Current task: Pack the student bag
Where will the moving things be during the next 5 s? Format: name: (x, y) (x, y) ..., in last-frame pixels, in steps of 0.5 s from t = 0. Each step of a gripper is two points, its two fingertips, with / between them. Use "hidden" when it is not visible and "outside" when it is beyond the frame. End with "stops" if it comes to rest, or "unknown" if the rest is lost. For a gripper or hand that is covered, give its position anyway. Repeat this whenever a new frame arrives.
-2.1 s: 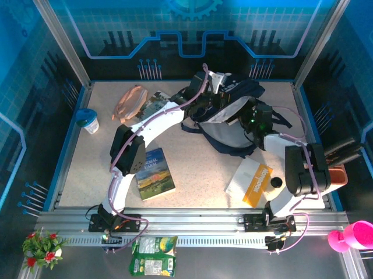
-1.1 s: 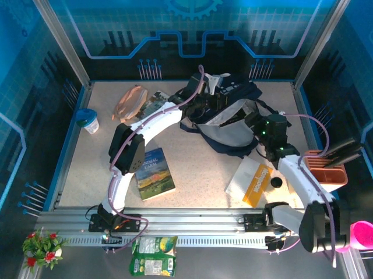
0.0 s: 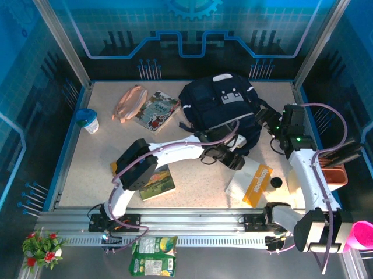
white and orange notebook: (249, 182) (249, 182) (238, 184) (213, 178) (195, 168) (194, 167) (194, 167) (192, 166) stops
left gripper: (241, 166)/(240, 168) (246, 173)/(245, 174) (235, 179)/(234, 180) (211, 174)/(210, 175) (193, 159)/(191, 162) (185, 146)/(182, 153) (186, 152)/(175, 161) (185, 153)/(174, 161) (186, 153)/(177, 160) (186, 154)/(177, 160) (182, 153)/(179, 157)
right gripper: (257, 114)/(256, 119) (260, 114)/(260, 120) (260, 115)/(260, 120) (253, 116)/(253, 122) (229, 128)/(229, 134) (195, 149)/(195, 154) (192, 155)/(193, 160) (191, 154)/(192, 159) (192, 153)/(193, 159) (195, 153)/(196, 159) (194, 151)/(195, 156)

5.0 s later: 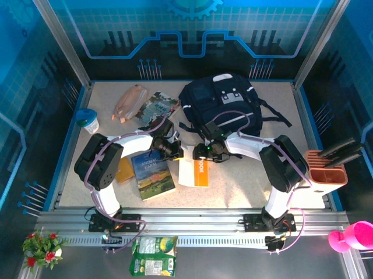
white and orange notebook: (194, 166) (174, 137) (174, 104) (173, 96) (177, 96) (202, 98) (236, 104) (252, 111) (269, 118) (269, 120) (261, 119)
left gripper: (183, 155)/(180, 159) (170, 127)/(169, 131) (166, 102)/(165, 105) (166, 96)/(164, 100) (167, 98)/(163, 106) (182, 105)/(178, 116) (207, 117)/(205, 124) (217, 125)/(214, 131) (227, 133)/(223, 138) (230, 128)/(226, 132) (229, 114)/(226, 117)
right gripper: (194, 152)/(195, 158) (200, 127)/(207, 138) (192, 112)/(199, 128) (185, 107)/(189, 121) (189, 104)/(192, 112) (211, 106)/(213, 109) (241, 111)/(242, 115) (254, 118)/(255, 121) (267, 125)/(268, 127) (268, 126)/(269, 129) (263, 125)/(264, 128)

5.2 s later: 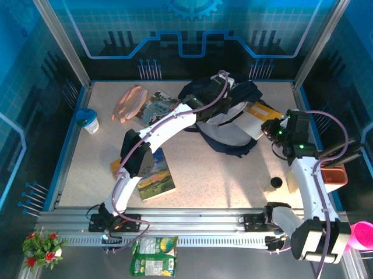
white and orange notebook: (257, 119) (237, 112) (227, 108) (226, 108) hidden hidden hidden hidden hidden hidden hidden
Animal Farm book: (153, 174) (153, 174) (153, 174) (153, 174) (153, 174) (153, 174) (153, 174) (153, 174) (160, 169) (174, 157) (174, 157)
left gripper: (228, 109)/(227, 111) (227, 104)/(225, 107) (224, 100)/(224, 102) (223, 100)/(222, 104) (223, 108)/(222, 115) (202, 111)/(201, 118) (171, 113)/(171, 119) (139, 115)/(141, 119) (141, 117)/(139, 124) (146, 124)/(131, 144) (154, 137)/(140, 153)
right gripper: (261, 125)/(262, 128) (241, 119)/(242, 122) (231, 114)/(232, 119) (235, 113)/(238, 121) (250, 115)/(252, 123) (228, 128)/(230, 134) (191, 146)/(193, 150) (154, 164)/(156, 167) (162, 161)/(164, 163) (177, 149)/(178, 152) (179, 149)/(181, 152)

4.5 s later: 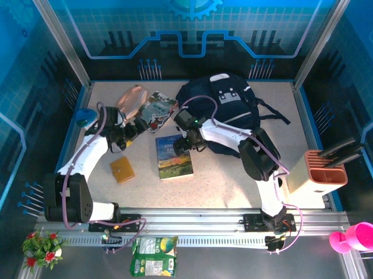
Animal Farm book: (174, 157) (174, 157) (174, 157) (174, 155) (173, 145) (171, 135) (172, 121) (174, 103) (179, 100) (213, 105) (247, 110)
left gripper: (146, 124)/(131, 144) (154, 137)/(140, 153) (162, 150)/(148, 162) (167, 157)/(155, 166) (167, 148)/(159, 155) (167, 139)/(162, 145) (169, 127)/(166, 131) (174, 110)/(171, 115) (178, 107)/(175, 113) (200, 112)/(198, 118) (222, 116)/(220, 124)
right gripper: (177, 149)/(178, 152) (179, 149)/(181, 152) (182, 149)/(183, 152) (185, 147)/(187, 151) (191, 139)/(195, 145) (197, 130)/(202, 140) (197, 120)/(203, 132) (190, 109)/(196, 122) (187, 107)/(192, 117) (216, 114)/(219, 121) (246, 120)/(246, 124)

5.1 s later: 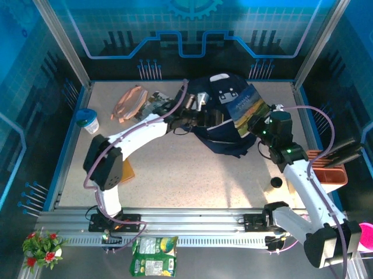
Animal Farm book: (249, 110) (262, 117) (270, 121) (276, 124) (280, 127) (251, 124) (231, 111) (226, 109) (226, 109) hidden hidden
left gripper: (224, 116)/(221, 124) (230, 130)/(225, 136) (232, 139)/(226, 143) (229, 137)/(227, 140) (224, 114)/(222, 117) (224, 110)/(223, 112) (224, 104)/(223, 107) (223, 103)/(223, 105) (224, 104)/(223, 108) (192, 109)/(189, 116) (169, 111)/(161, 122)
right gripper: (248, 121)/(248, 124) (259, 127)/(260, 130) (266, 130)/(267, 134) (270, 132)/(271, 136) (272, 136)/(273, 139) (250, 131)/(251, 134) (236, 116)/(237, 120) (231, 114)/(233, 122) (243, 117)/(245, 126) (231, 117)/(234, 126) (219, 117)/(224, 126)

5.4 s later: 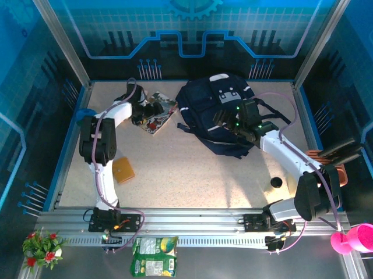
teal illustrated storybook: (154, 112) (153, 119) (160, 139) (162, 144) (162, 144) (162, 143) (164, 143) (163, 140) (163, 129) (170, 107) (177, 98)
left gripper: (162, 109)/(148, 123) (164, 120)/(147, 134) (178, 141)/(159, 155) (161, 133)/(145, 150) (153, 137)/(139, 153) (152, 142)/(140, 156) (154, 143)/(143, 154) (153, 143)/(147, 150) (154, 134)/(151, 138) (160, 116)/(159, 120) (167, 109)/(166, 113)
right gripper: (214, 116)/(220, 127) (212, 117)/(217, 127) (205, 117)/(211, 128) (187, 123)/(194, 133) (177, 136)/(185, 143) (173, 144)/(182, 150) (174, 145)/(183, 150) (176, 143)/(185, 149) (181, 133)/(191, 141) (185, 118)/(196, 129) (188, 116)/(196, 128)

